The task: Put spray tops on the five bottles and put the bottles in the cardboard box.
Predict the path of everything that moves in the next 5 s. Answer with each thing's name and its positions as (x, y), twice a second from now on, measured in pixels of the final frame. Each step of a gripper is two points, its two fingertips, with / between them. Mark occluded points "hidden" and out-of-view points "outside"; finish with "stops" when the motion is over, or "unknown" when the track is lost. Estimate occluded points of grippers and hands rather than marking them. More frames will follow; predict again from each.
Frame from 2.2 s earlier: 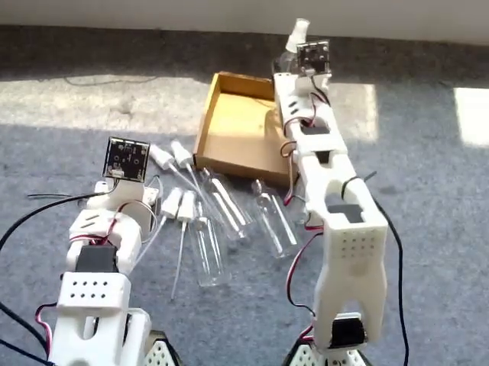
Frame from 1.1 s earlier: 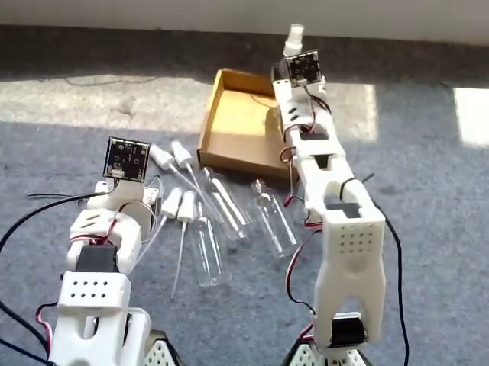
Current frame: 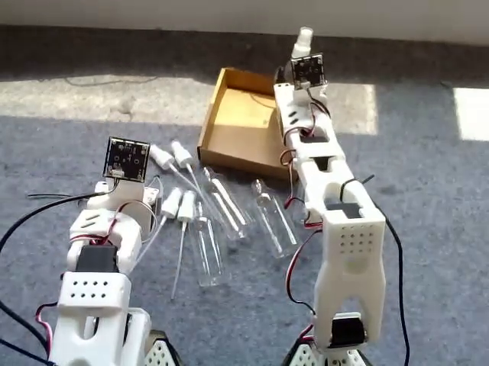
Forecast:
clear bottle with white spray top: (290, 79) (296, 82) (304, 86) (303, 86) (300, 86) hidden (300, 86) stops
clear plastic bottle: (314, 191) (314, 191) (314, 191) (314, 191) (314, 191) hidden (314, 191) (315, 191) (325, 194) (342, 209) (342, 227)
right gripper: (279, 69)/(310, 66) (282, 69)/(317, 67) (286, 67)/(326, 65) (289, 49)/(328, 46) (290, 12)/(332, 9) (267, 56)/(309, 49) (307, 98)/(344, 98) (304, 183)/(338, 181) (308, 208)/(343, 204) (333, 232)/(363, 226) (337, 253)/(365, 243)

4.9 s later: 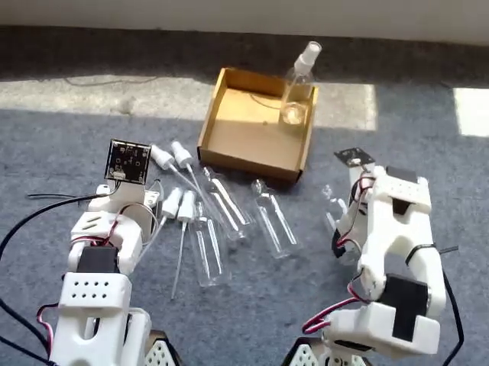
clear plastic bottle: (342, 226) (344, 229) (345, 230) hidden hidden hidden (327, 207) (313, 214) (308, 215) (289, 202) (260, 190)
white spray top with tube: (159, 224) (159, 224) (159, 224) (159, 224) (159, 224) (159, 224) (159, 224) (159, 225) (158, 228) hidden (143, 117)
left gripper: (134, 204)/(143, 206) (134, 204)/(143, 206) (134, 204)/(143, 206) (134, 204)/(143, 206) (134, 204)/(143, 206) (110, 203)/(120, 204) (116, 196)/(134, 199) (147, 194)/(170, 201) (153, 195)/(171, 201) (126, 142)/(148, 145) (136, 77)/(167, 79)
right gripper: (337, 252)/(365, 242) (335, 253)/(365, 244) (316, 220)/(347, 211) (317, 216)/(348, 204) (322, 223)/(351, 211) (322, 216)/(351, 207) (305, 195)/(336, 187) (293, 210)/(324, 202) (288, 209)/(320, 200) (267, 189)/(301, 178) (233, 174)/(270, 159)

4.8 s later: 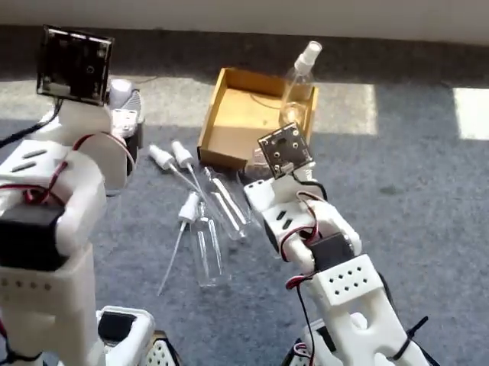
clear plastic bottle: (265, 188) (252, 192) (249, 195) (251, 199) (254, 203) (256, 203) (258, 202) (259, 202) (261, 202) (263, 201) (284, 152)
white spray top with tube: (113, 128) (187, 99) (228, 97) (247, 114) (267, 130) (263, 149) (258, 168) (259, 177) (263, 180) (267, 183) (287, 128)
left gripper: (105, 91)/(137, 91) (181, 56)/(213, 60) (224, 53)/(254, 60) (244, 72)/(273, 80) (264, 91)/(291, 101) (259, 109)/(288, 120) (253, 128)/(285, 140) (240, 130)/(273, 141) (220, 120)/(253, 129) (201, 111)/(234, 117) (128, 165)/(154, 169)
right gripper: (239, 172)/(275, 160) (225, 176)/(263, 157) (220, 180)/(260, 160) (222, 186)/(263, 166) (224, 192)/(267, 172) (229, 194)/(269, 172) (233, 195)/(272, 173) (237, 193)/(275, 172) (241, 188)/(279, 170) (244, 183)/(283, 167) (259, 130)/(300, 121)

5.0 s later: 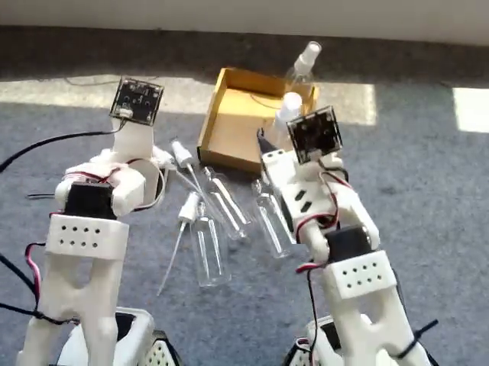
clear plastic bottle: (284, 152) (303, 117) (302, 116) (298, 117) (296, 119) (296, 119) (296, 119) (297, 119) stops
white spray top with tube: (287, 128) (310, 93) (309, 92) (303, 95) (301, 96) (302, 97) (303, 97) (304, 99) (306, 101) (309, 103) (311, 103)
left gripper: (128, 165)/(154, 169) (131, 194)/(152, 197) stops
right gripper: (259, 130)/(300, 121) (290, 101)/(325, 98) (287, 91)/(320, 88) (283, 91)/(315, 88) (281, 95)/(313, 92) (282, 96)/(315, 92) (283, 96)/(317, 91) (286, 95)/(325, 90) (287, 95)/(330, 88) (287, 94)/(330, 86) (287, 93)/(331, 83)

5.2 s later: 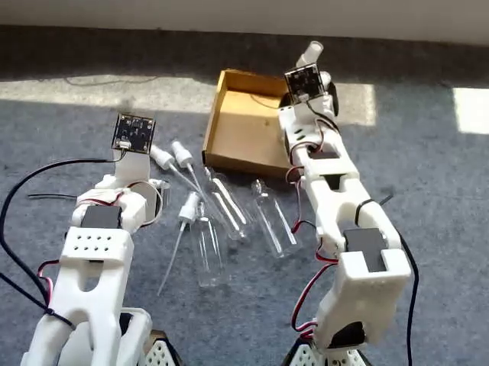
white spray top with tube: (312, 103) (313, 104) (315, 92) (314, 94) hidden hidden (314, 94) stops
right gripper: (287, 94)/(332, 82) (285, 98)/(337, 82) (287, 88)/(338, 70) (288, 86)/(339, 69) (293, 73)/(346, 57) (328, 62)/(362, 54) (363, 52)/(379, 52) (369, 93)/(377, 95) (335, 79)/(343, 79) (345, 93)/(354, 95) (308, 143)/(327, 139)

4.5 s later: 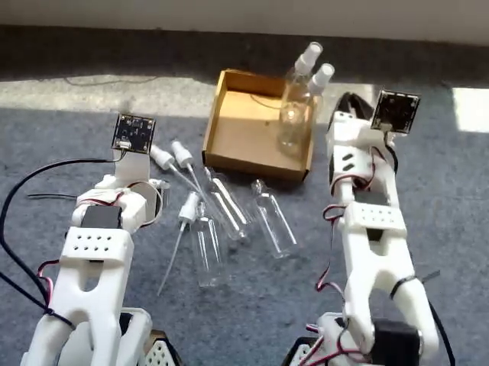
clear plastic bottle: (274, 220) (274, 220) (274, 220) (276, 221) (286, 226) (290, 231) (290, 236) (290, 237) (290, 237) (290, 237) (283, 204)
white spray top with tube: (180, 233) (180, 233) (180, 233) (180, 233) (180, 233) (180, 232) (180, 231) (173, 228) (165, 225) (139, 204) (128, 177)
left gripper: (133, 197)/(154, 200) (133, 197)/(154, 200) (133, 197)/(154, 200) (131, 197)/(151, 199) (119, 196)/(140, 198) (131, 196)/(152, 200) (157, 197)/(179, 204) (164, 198)/(184, 205) (165, 200)/(182, 207) (139, 179)/(157, 185) (124, 144)/(148, 148)
right gripper: (345, 93)/(354, 95) (308, 143)/(327, 139) (270, 193)/(300, 183) (262, 227)/(293, 215) (272, 235)/(301, 225) (277, 240)/(305, 231) (278, 245)/(305, 235) (278, 246)/(305, 236) (277, 246)/(304, 236) (277, 246)/(304, 236) (269, 204)/(301, 194)

